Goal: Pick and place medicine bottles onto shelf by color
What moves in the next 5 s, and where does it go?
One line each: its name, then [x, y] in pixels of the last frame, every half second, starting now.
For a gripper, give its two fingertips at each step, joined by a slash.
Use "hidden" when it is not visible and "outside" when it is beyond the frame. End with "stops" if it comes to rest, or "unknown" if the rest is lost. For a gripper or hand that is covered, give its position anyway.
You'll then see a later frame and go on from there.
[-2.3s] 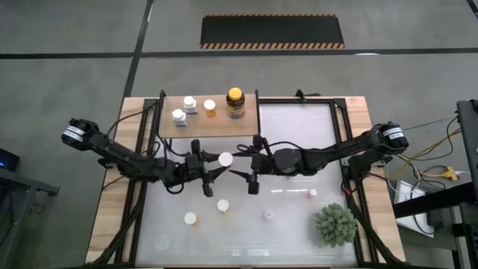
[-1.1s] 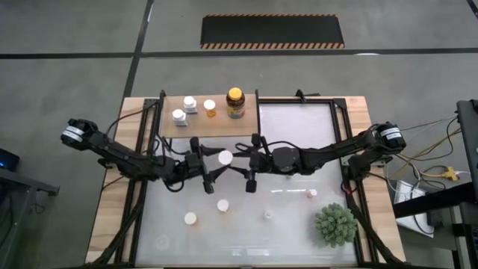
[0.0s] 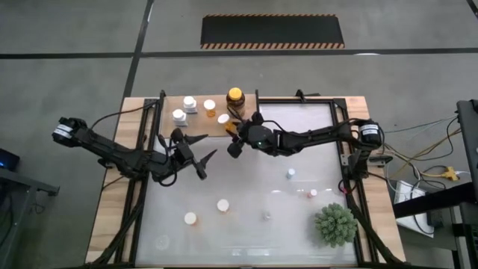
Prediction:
amber pill bottle with white cap: [191, 220] [191, 220] [191, 220] [191, 220] [191, 220] hidden hidden hidden hidden hidden [207, 144]
robot's left gripper: [209, 135]/[217, 148] [208, 134]/[217, 147] [208, 134]/[217, 146] [212, 139]/[219, 153] [223, 181]/[224, 194] [188, 215]/[191, 229] [185, 210]/[187, 224] [189, 214]/[192, 227] [190, 215]/[192, 225] [205, 199]/[206, 210] [203, 129]/[206, 138]
robot's right gripper: [227, 128]/[232, 122] [229, 128]/[234, 122] [229, 129]/[235, 122] [235, 135]/[243, 123] [259, 159]/[264, 146] [264, 171]/[267, 158] stops

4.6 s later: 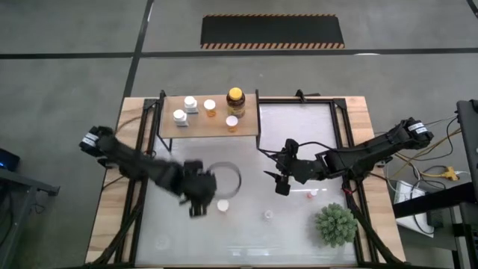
amber pill bottle with white cap: hidden [205, 136] [200, 121] stops
large brown bottle with yellow cap: [236, 103] [236, 103] [236, 103] [236, 103] [236, 103] [236, 103] [236, 103] [236, 103] [236, 102] [238, 98] [241, 94]
robot's left gripper: [207, 186]/[208, 197] [201, 121]/[204, 130] [196, 116]/[200, 125] [196, 116]/[200, 126] [196, 114]/[200, 126] [193, 108]/[198, 121] [212, 117]/[216, 129] [207, 110]/[211, 122] [203, 108]/[207, 120] stops
robot's right gripper: [263, 171]/[266, 158] [263, 171]/[266, 158] [263, 170]/[266, 157] [263, 170]/[266, 157] [264, 170]/[267, 157] [261, 162]/[264, 150] [253, 123]/[253, 123] [233, 91]/[233, 91] [232, 89]/[232, 89] [235, 83]/[235, 83] [240, 79]/[240, 78]

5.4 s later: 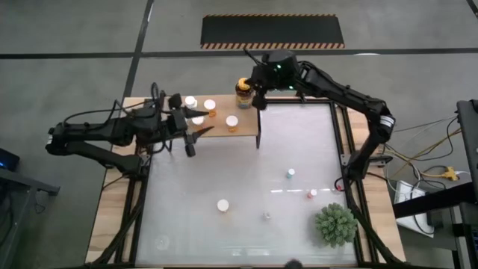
amber pill bottle with white cap: [223, 207] [223, 207] [223, 207] [223, 207] hidden hidden hidden [204, 137] [176, 90] hidden hidden
robot's left gripper: [210, 113]/[213, 125] [229, 161]/[229, 173] [224, 187]/[224, 200] [222, 195]/[222, 212] [224, 198]/[224, 214] [225, 200]/[225, 211] [221, 190]/[222, 200] [202, 130]/[207, 140] [172, 85]/[179, 93] [170, 85]/[177, 91] [170, 92]/[178, 97]
robot's right gripper: [244, 80]/[244, 80] [260, 142]/[260, 142] [272, 176]/[272, 176] stops

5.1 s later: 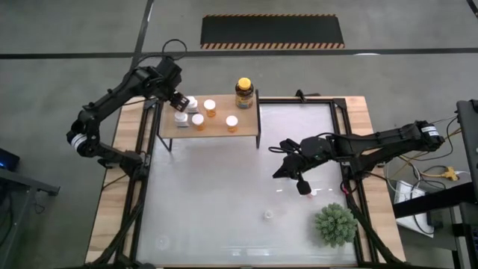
small blue bottle with white cap: hidden hidden hidden hidden [291, 174] [291, 174] [291, 174] [291, 174] [291, 174] [289, 172] [282, 163]
robot's left gripper: [170, 94]/[177, 99] [168, 97]/[177, 103] [167, 94]/[176, 101] [164, 83]/[174, 90] [201, 106]/[206, 118] [211, 145]/[209, 163] [217, 177]/[214, 194] [215, 172]/[213, 189] [213, 169]/[212, 186] [204, 147]/[208, 163] [174, 116]/[181, 131]
robot's right gripper: [272, 177]/[272, 177] [272, 177]/[272, 177] [272, 177]/[272, 177] [274, 173]/[274, 173] [280, 171]/[280, 171] [284, 172]/[284, 165] [292, 178]/[291, 169] [288, 175]/[288, 167] [288, 174]/[288, 169] [287, 175]/[288, 169] [275, 163]/[275, 157]

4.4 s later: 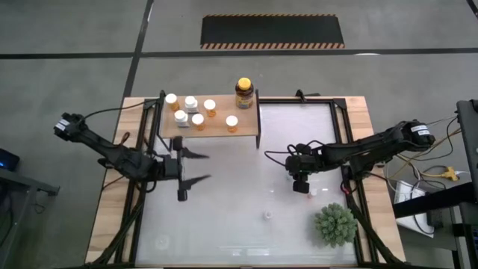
small blue bottle with white cap: [291, 174] [282, 163] hidden hidden [249, 111] stops
robot's left gripper: [210, 158]/[212, 174] [180, 121]/[186, 136] [161, 107]/[168, 121] [158, 107]/[164, 121] [159, 108]/[165, 122] [160, 108]/[166, 122] [160, 109]/[167, 123] [175, 124]/[179, 140] [216, 154]/[220, 170] [238, 175]/[240, 191] [253, 191]/[254, 206]
robot's right gripper: [288, 175]/[288, 170] [280, 166]/[280, 160] [261, 147]/[261, 141] [252, 122]/[252, 117] [248, 111]/[248, 106] [248, 110]/[248, 105] [248, 111]/[248, 103] [254, 120]/[253, 112] [266, 155]/[265, 149] [275, 170]/[274, 166] [280, 168]/[279, 164]

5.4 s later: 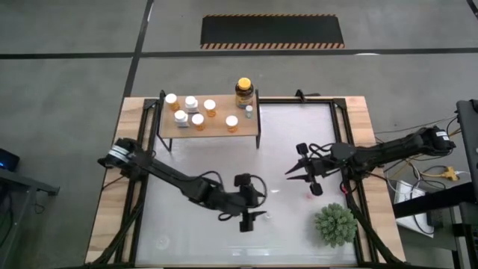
robot's left gripper: [264, 197]/[265, 212] [270, 204]/[270, 221] [269, 207]/[270, 222] [270, 210]/[271, 220] [271, 213]/[271, 219] [270, 203]/[270, 209] [261, 191]/[262, 197] [240, 169]/[248, 175] [239, 170]/[249, 176] [238, 171]/[246, 175] [238, 172]/[242, 175]

